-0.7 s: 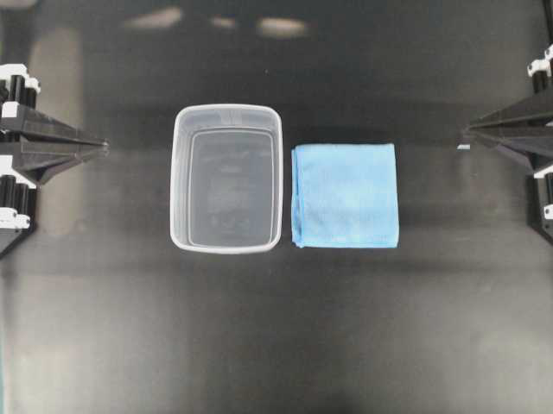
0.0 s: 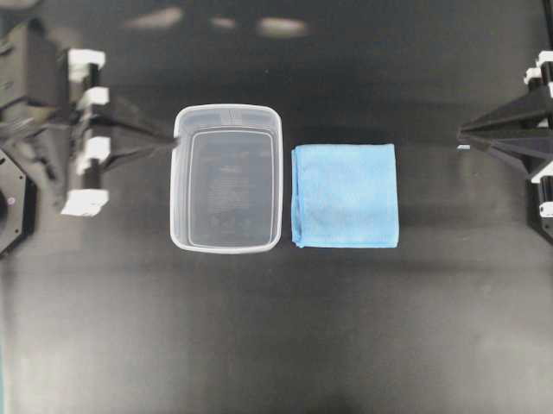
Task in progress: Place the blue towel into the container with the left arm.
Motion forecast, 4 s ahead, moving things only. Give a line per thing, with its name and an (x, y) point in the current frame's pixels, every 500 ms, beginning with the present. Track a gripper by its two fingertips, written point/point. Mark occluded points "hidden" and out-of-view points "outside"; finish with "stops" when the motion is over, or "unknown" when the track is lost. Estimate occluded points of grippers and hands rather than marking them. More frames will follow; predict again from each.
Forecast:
blue towel: (345, 196) (345, 196) (345, 196) (345, 196) (344, 197) (338, 181) (279, 164) (237, 162) (234, 166)
robot's left gripper: (175, 134)/(176, 141) (258, 107)/(265, 166) (350, 144)/(349, 204) (355, 163)/(354, 215) (343, 177)/(341, 213) (360, 175)/(359, 184) (283, 142)/(282, 153) (236, 147)/(235, 156) (229, 154)/(228, 164)
robot's right gripper: (463, 142)/(461, 120) (485, 158)/(479, 89) (510, 155)/(503, 84) (512, 154)/(504, 85) (509, 157)/(500, 89) (519, 154)/(510, 85) stops

